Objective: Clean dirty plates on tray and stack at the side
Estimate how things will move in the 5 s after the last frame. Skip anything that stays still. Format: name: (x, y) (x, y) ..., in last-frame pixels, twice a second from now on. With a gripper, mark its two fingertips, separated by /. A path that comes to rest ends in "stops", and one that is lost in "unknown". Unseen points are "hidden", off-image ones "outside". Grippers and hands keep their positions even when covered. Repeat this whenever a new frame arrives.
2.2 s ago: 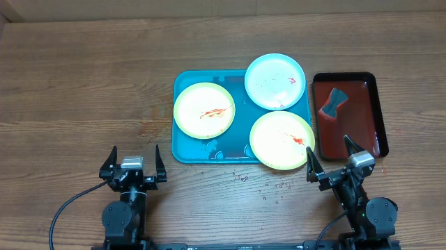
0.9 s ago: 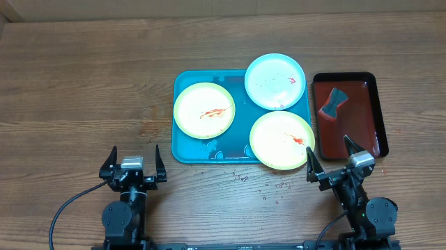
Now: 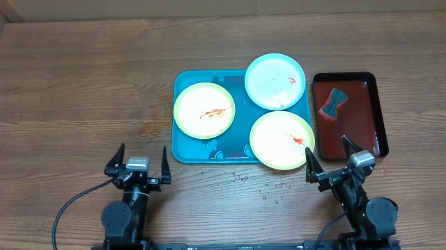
yellow plate with red streak: (204, 110) (204, 110) (204, 110) (204, 110) (204, 110) (205, 110) (207, 110) (209, 108) (212, 105) stops
robot's left gripper: (125, 146)/(163, 148) (131, 127)/(170, 136) (146, 96)/(180, 101) (171, 108)/(185, 104) (170, 122)/(179, 118) (174, 123)/(180, 120) (180, 124)/(190, 121) (179, 113)/(191, 110) (183, 111)/(183, 111) (185, 113)/(186, 113) (187, 114)/(187, 114)
robot's right gripper: (306, 148)/(341, 137) (311, 122)/(348, 112) (322, 84)/(351, 87) (321, 86)/(343, 94) (321, 88)/(343, 96) (322, 90)/(344, 98) (322, 90)/(344, 98) (323, 91)/(345, 100) (344, 91)/(361, 100) (339, 93)/(350, 104) (332, 97)/(339, 102)

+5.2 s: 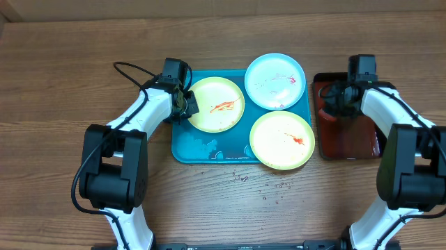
yellow plate with red streak: (215, 104) (215, 104) (216, 105) (218, 108) (219, 111) (218, 112) (218, 112) (221, 112) (221, 111) (220, 112) (219, 114)
red and dark sponge: (333, 103) (333, 105) (331, 111) (291, 102) (242, 89) (238, 101) (228, 114) (226, 118) (236, 108) stops
black tray of red liquid: (350, 115) (350, 115) (349, 123) stops
robot's right gripper: (329, 100)/(336, 104) (333, 105)/(333, 105) (332, 114)/(332, 114) (310, 79)/(310, 79) (240, 88)/(240, 88) (238, 107)/(238, 107) (223, 113)/(224, 113) (219, 124)/(219, 124) (241, 104)/(241, 104) (229, 93)/(229, 93) (241, 102)/(241, 102)

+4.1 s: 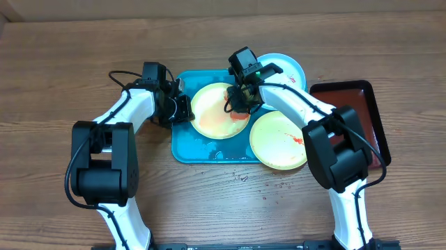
red and dark sponge: (238, 106) (238, 107) (238, 109) (236, 108) (231, 111) (215, 125) (232, 111) (226, 107) (229, 120) (216, 109) (218, 102)
robot's right gripper: (239, 101)/(239, 101) (231, 93)/(231, 93) (243, 104)/(243, 103) (245, 103)/(245, 103) (228, 108)/(228, 108) (209, 122)/(209, 122) (232, 111)/(233, 111) (212, 108)/(212, 108) (230, 121)/(230, 121) (215, 96)/(215, 96) (226, 120)/(226, 120)

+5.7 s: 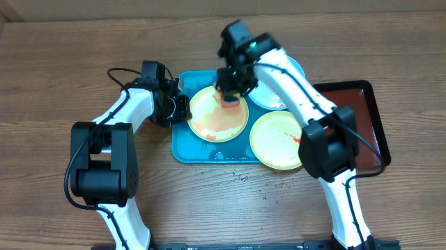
yellow plate with red streak: (218, 114) (207, 108) (197, 101) (190, 89) (183, 74) (175, 71) (162, 82) (149, 94) (142, 101) (138, 104) (135, 107)
red and dark sponge: (228, 95) (247, 86) (265, 77) (270, 75) (271, 74) (272, 74) (272, 74) (272, 74) (273, 74) stops
robot's left gripper: (190, 117)/(190, 117) (186, 117)/(186, 117) (167, 105)/(167, 105) (170, 91)/(170, 91) (164, 81)/(164, 81) (157, 76)/(158, 76) (168, 82)/(168, 82) (136, 105)/(136, 105) (104, 121)/(104, 121) (109, 130)/(120, 123) (131, 82)/(158, 76)
robot's right gripper: (227, 91)/(227, 91) (265, 72)/(265, 72) (269, 71)/(269, 71) (270, 71)/(270, 71) (272, 71)/(272, 71) (272, 71)/(272, 71) (272, 71)/(272, 71) (272, 71)/(272, 71) (272, 69)/(272, 69) (272, 69)/(272, 69) (276, 68)/(276, 68)

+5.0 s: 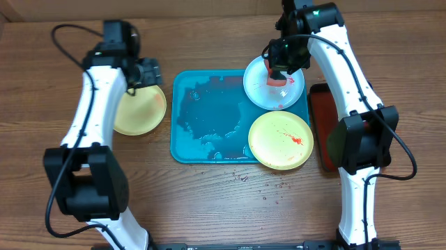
yellow plate with red blot: (281, 140) (281, 140) (281, 140) (281, 142) (280, 155) (279, 168) stops
light blue plate: (274, 82) (274, 82) (274, 82) (273, 83) (265, 90) (248, 100) (229, 111) (229, 112) (232, 111) (236, 102) (233, 97)
red and dark sponge: (275, 72) (291, 68) (297, 68) (298, 69) (298, 69) (298, 69) (298, 69) (298, 69) (298, 69) (283, 72) (256, 83)
robot's left gripper: (131, 82)/(158, 76) (210, 67)/(235, 72) (241, 65)/(257, 72) (241, 77)/(246, 79) (239, 85)/(239, 85) (212, 90)/(212, 90) (190, 116)/(204, 119) (205, 74)/(221, 84) (216, 93)/(216, 93) (201, 105)/(201, 105) (208, 100)/(209, 100)
robot's right gripper: (276, 68)/(276, 68) (297, 62)/(297, 62) (298, 64)/(298, 64) (298, 65)/(298, 65) (298, 66)/(298, 66) (298, 66)/(298, 66) (298, 66)/(298, 66) (298, 66)/(298, 66) (298, 65)/(298, 65) (289, 67)/(289, 67) (249, 84)/(249, 84)

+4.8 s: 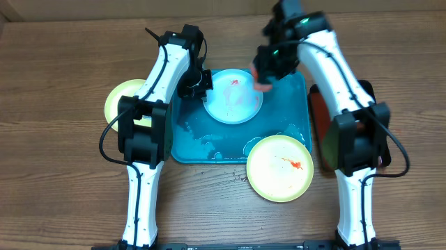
light blue plate: (233, 97) (234, 98) (232, 100) (233, 99) (235, 98) (237, 96) (236, 97) (234, 98) (234, 98) (240, 90) (247, 82)
red and dark sponge: (261, 77) (250, 92) (248, 94) (241, 100) (234, 111) (242, 107) (255, 91) (248, 88) (238, 94) (243, 94) (248, 94)
teal tray: (240, 117) (240, 117) (240, 117) (240, 117) (240, 117) (240, 117) (240, 117) (240, 117) (241, 116) (244, 109) (247, 101)
robot's right gripper: (259, 76)/(259, 76) (251, 89)/(251, 89) (245, 91)/(245, 91) (233, 98)/(233, 98) (225, 116)/(225, 116) (246, 106)/(247, 106) (262, 76)/(262, 76) (243, 88)/(243, 88) (227, 93)/(227, 93) (227, 113)/(227, 113) (250, 91)/(250, 91)

